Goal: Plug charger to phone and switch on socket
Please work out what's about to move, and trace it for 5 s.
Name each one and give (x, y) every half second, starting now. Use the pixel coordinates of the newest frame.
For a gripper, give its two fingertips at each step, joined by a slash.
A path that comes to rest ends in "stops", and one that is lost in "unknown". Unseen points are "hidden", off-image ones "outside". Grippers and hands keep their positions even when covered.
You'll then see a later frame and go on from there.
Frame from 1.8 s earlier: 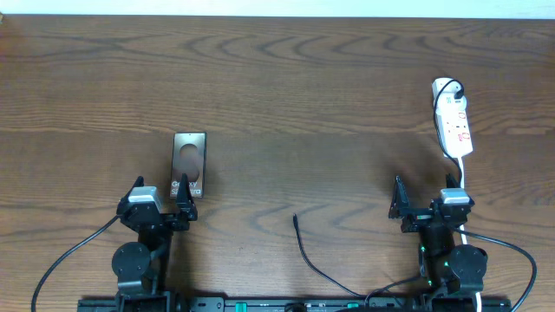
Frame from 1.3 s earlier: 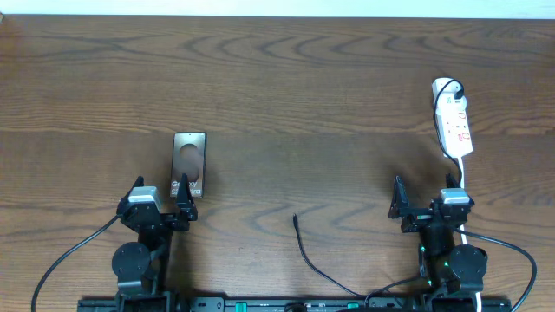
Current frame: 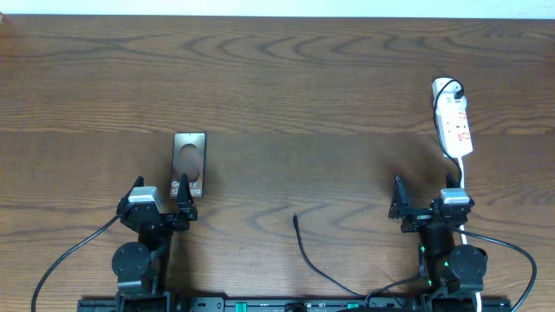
robot's left gripper: (144, 179)/(184, 177) (143, 178)/(184, 177) (132, 167)/(176, 166) (114, 148)/(164, 148) (126, 120)/(171, 115) (151, 143)/(188, 138) (160, 154)/(192, 149) (164, 154)/(201, 151) (169, 160)/(205, 159) (171, 166)/(207, 165) (168, 169)/(204, 168)

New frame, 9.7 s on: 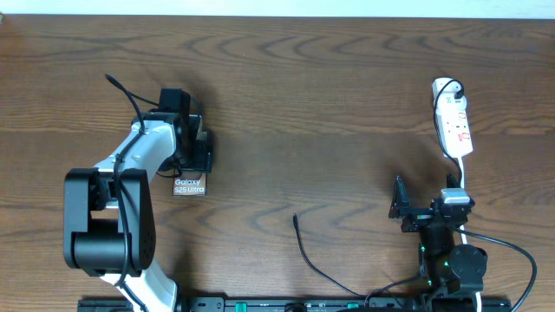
Galaxy smartphone: (191, 164) (191, 164) (210, 159) (229, 155) (253, 141) (261, 138) (263, 136) stops
robot's left gripper: (177, 166)/(206, 167) (177, 166)/(206, 167) (176, 171)/(206, 172) (204, 163)/(230, 160) (249, 149)/(262, 128) (261, 151)/(265, 117) (263, 149)/(264, 114) stops

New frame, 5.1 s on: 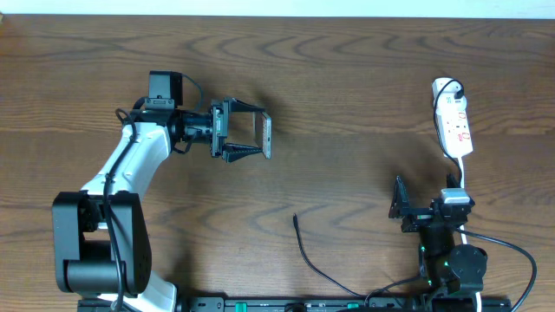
Galaxy smartphone: (263, 133) (262, 133) (262, 133) (259, 131) (256, 113) (255, 98) (263, 92) (275, 93) (289, 98) (302, 103) (308, 106)
robot's left gripper: (262, 146)/(264, 112) (261, 145)/(264, 112) (261, 145)/(264, 112) (258, 145)/(262, 112) (254, 121)/(258, 92) (254, 114)/(257, 85) (259, 103)/(263, 74) (273, 105)/(279, 77) (286, 110)/(294, 83) (299, 117)/(308, 90) (304, 120)/(314, 93)
robot's right gripper: (399, 178)/(446, 176) (399, 178)/(446, 176) (399, 178)/(446, 176) (399, 178)/(446, 176) (399, 178)/(446, 176) (399, 177)/(447, 175) (381, 182)/(422, 170) (351, 153)/(379, 135) (307, 143)/(328, 120) (307, 133)/(330, 112) (299, 128)/(327, 114)

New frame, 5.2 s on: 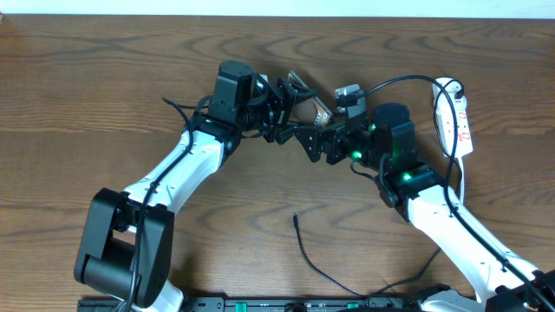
Galaxy smartphone: (310, 107) (317, 109) (322, 111) (327, 109) (345, 103) (313, 101) (295, 96) (296, 97) (294, 97) (294, 97) (275, 92)
robot's left gripper: (306, 121)/(316, 94) (314, 126)/(326, 99) (318, 127)/(330, 101) (318, 130)/(333, 97) (295, 119)/(307, 86) (274, 90)/(279, 57) (280, 90)/(283, 56) (292, 85)/(294, 66) (292, 79)/(293, 69) (291, 73)/(291, 71) (282, 71)/(282, 69)
robot's right gripper: (296, 128)/(325, 116) (303, 123)/(329, 115) (317, 119)/(322, 118) (325, 118)/(325, 118) (359, 104)/(359, 104) (321, 103)/(321, 103) (303, 99)/(303, 99) (303, 98)/(303, 98) (298, 101)/(298, 101) (296, 101)/(296, 101) (288, 87)/(291, 117)

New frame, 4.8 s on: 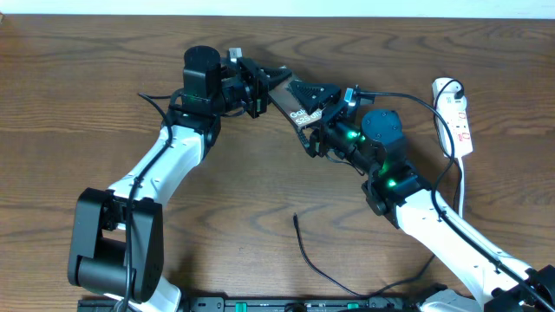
Galaxy smartphone: (295, 96) (245, 87) (212, 105) (193, 108) (186, 109) (185, 109) (185, 109) (185, 109) (185, 109) (185, 109) (179, 96)
black charger cable: (390, 285) (390, 285) (390, 285) (390, 285) (390, 285) (390, 285) (390, 285) (390, 285) (390, 280) (387, 255) (377, 233)
robot's left gripper: (290, 74)/(291, 72) (229, 58)/(229, 57) (210, 73)/(210, 72) (199, 73)/(199, 73) (185, 74)/(185, 73) (185, 74)/(185, 74) (185, 74)/(185, 74) (185, 74)/(185, 74) (185, 74)/(185, 74) (185, 74)/(185, 74) (179, 57)/(179, 57)
robot's right gripper: (292, 85)/(292, 117) (287, 93)/(295, 116) (281, 131)/(308, 141) (271, 189)/(309, 184) (271, 209)/(305, 209) (276, 216)/(308, 218) (279, 221)/(306, 223) (289, 225)/(303, 226) (294, 227)/(297, 227) (255, 222)/(255, 222) (216, 187)/(216, 187)

